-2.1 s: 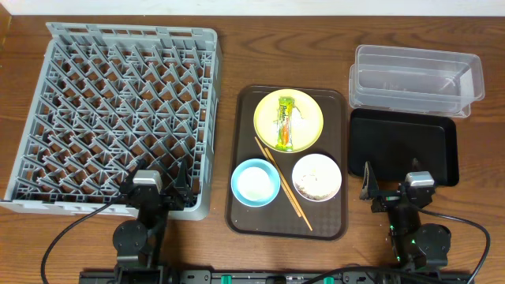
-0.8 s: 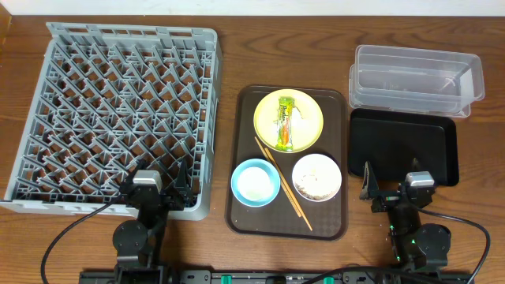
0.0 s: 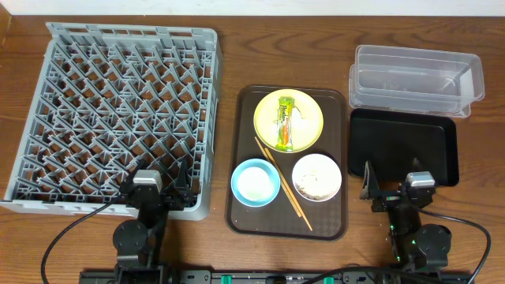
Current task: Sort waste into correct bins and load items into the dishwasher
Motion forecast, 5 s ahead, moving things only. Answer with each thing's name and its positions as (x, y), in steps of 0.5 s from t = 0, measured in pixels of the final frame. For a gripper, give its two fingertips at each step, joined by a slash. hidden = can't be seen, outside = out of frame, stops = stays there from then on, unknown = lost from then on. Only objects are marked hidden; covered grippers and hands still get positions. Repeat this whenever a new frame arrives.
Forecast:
green snack wrapper: (285, 123) (285, 123) (285, 123) (285, 123) (285, 123) (290, 114) (297, 101) (375, 72) (405, 93) (406, 97) (406, 97)
right gripper: (368, 162)/(416, 159) (368, 161)/(416, 159) (372, 155)/(419, 152) (349, 136)/(390, 134) (300, 127)/(325, 125) (284, 121)/(299, 119) (290, 113)/(300, 111) (360, 83)/(372, 82) (377, 77)/(396, 80) (320, 87)/(342, 89) (292, 112)/(308, 112)

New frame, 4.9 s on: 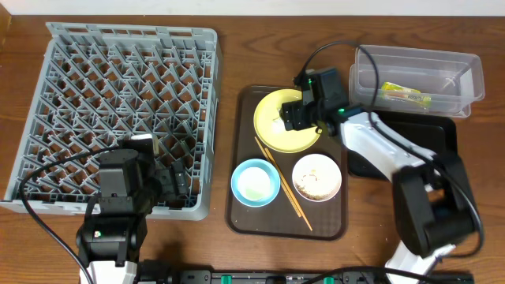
crumpled white tissue: (289, 119) hidden hidden hidden (416, 75) stops
pinkish white bowl: (316, 177) (316, 177) (316, 177) (316, 177) (316, 177) (316, 177) (316, 177) (319, 170) (351, 138) (359, 130) (366, 129)
rice food scraps: (316, 182) (316, 182) (316, 182) (316, 182) (316, 182) (316, 182) (316, 182) (319, 175) (351, 143) hidden (373, 143)
right gripper: (282, 115)/(297, 115) (321, 102)/(338, 102) (359, 89)/(379, 89) (383, 88)/(405, 87) (347, 133)/(369, 130) (303, 164)/(323, 159) (291, 172)/(304, 169) (293, 170)/(301, 167) (326, 140)/(333, 138) (341, 125)/(346, 121) (360, 118)/(364, 115)

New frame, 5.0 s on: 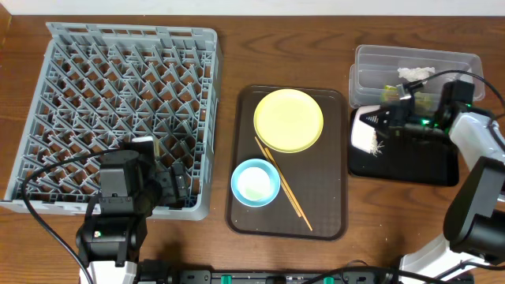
pinkish white bowl: (366, 129) (383, 120) (408, 124) (408, 124) (382, 119) (342, 116) (303, 123) (288, 126) stops
rice food scraps: (373, 143) (383, 148) (389, 146) (394, 147) stops
white cup: (255, 183) (255, 183) (255, 183) (255, 183) (255, 183) (255, 183) (255, 183) (256, 182) (258, 180) (261, 179) (274, 126)
left gripper: (133, 163)/(178, 165) (133, 163)/(178, 165) (133, 163)/(178, 165) (133, 163)/(178, 165) (133, 163)/(178, 165) (133, 163)/(178, 165) (133, 163)/(178, 165) (133, 163)/(178, 165) (133, 163)/(178, 165) (133, 163)/(178, 165) (168, 144)/(202, 152)
right gripper: (360, 118)/(364, 115) (386, 108)/(390, 105) (414, 110)/(418, 107) (411, 112)/(415, 108) (371, 113)/(376, 109) (323, 118)/(329, 114) (281, 130)/(289, 126) (264, 143)/(273, 139) (264, 158)/(273, 154) (264, 172)/(273, 169) (282, 123)/(288, 119)

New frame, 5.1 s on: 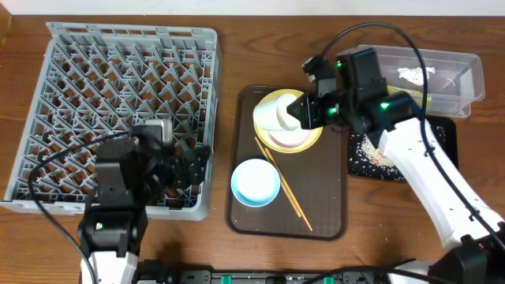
white cup: (277, 113) (255, 117) (256, 120) (258, 122) (259, 123) (252, 118) (213, 108) (153, 123) (132, 149) (136, 161) (139, 166)
left gripper: (177, 140)/(208, 149) (222, 114)/(239, 131) (239, 113)/(257, 139) (247, 114)/(265, 140) (250, 116)/(267, 141) (243, 112)/(260, 135) (205, 103)/(223, 121) (143, 119)/(165, 130) (124, 139)/(143, 152) (134, 138)/(153, 157) (147, 127)/(168, 150)
right gripper: (286, 110)/(291, 106) (270, 110)/(272, 103) (272, 112)/(275, 105) (273, 113)/(276, 105) (273, 115)/(274, 106) (270, 119)/(272, 110) (285, 121)/(289, 116) (325, 127)/(330, 122) (342, 130)/(347, 124) (344, 131)/(348, 123) (346, 133)/(351, 120)

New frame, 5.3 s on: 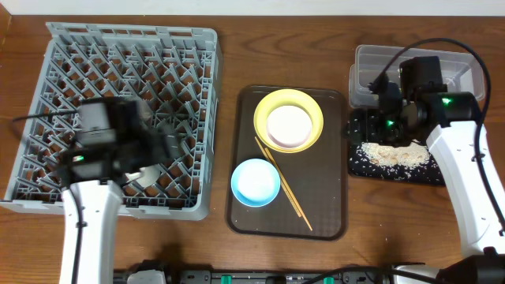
light blue bowl: (256, 182) (256, 182) (256, 182) (249, 170) (242, 152) (202, 128) (180, 113) (174, 117) (163, 129) (157, 134) (156, 134)
left gripper: (155, 120)/(177, 146) (244, 143)/(256, 175) (268, 178)/(274, 199) (265, 177)/(274, 187) (258, 160)/(266, 168) (215, 130)/(220, 135) (185, 107)/(188, 110) (167, 103)/(170, 108) (144, 106)/(148, 115) (150, 94)/(158, 111) (187, 78)/(202, 101)
right gripper: (347, 134)/(352, 118) (374, 140)/(382, 116) (373, 140)/(381, 116) (373, 140)/(381, 116) (373, 140)/(381, 117) (373, 141)/(381, 117) (373, 142)/(381, 118) (374, 142)/(381, 118) (374, 143)/(382, 118) (378, 143)/(385, 119) (386, 144)/(393, 120)

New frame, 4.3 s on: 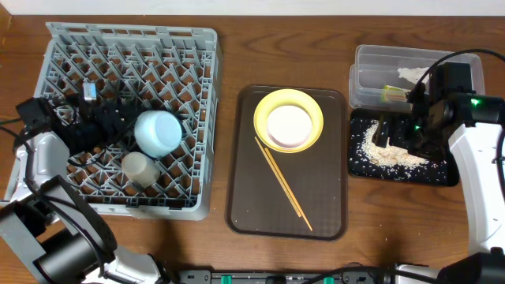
pinkish white bowl: (289, 126) (289, 126) (289, 126) (289, 126) (286, 126) (275, 122) (246, 105) (207, 76) (188, 73) (178, 81) (169, 89)
left gripper: (133, 101)/(138, 115) (170, 85)/(182, 105) (222, 72)/(238, 96) (271, 102)/(286, 124) (290, 123)/(303, 141) (287, 125)/(295, 138) (264, 106)/(269, 114) (224, 71)/(229, 76) (197, 63)/(200, 68) (175, 66)/(178, 72) (151, 69)/(158, 77)
right gripper: (374, 143)/(382, 118) (382, 144)/(389, 119) (388, 145)/(395, 120) stops

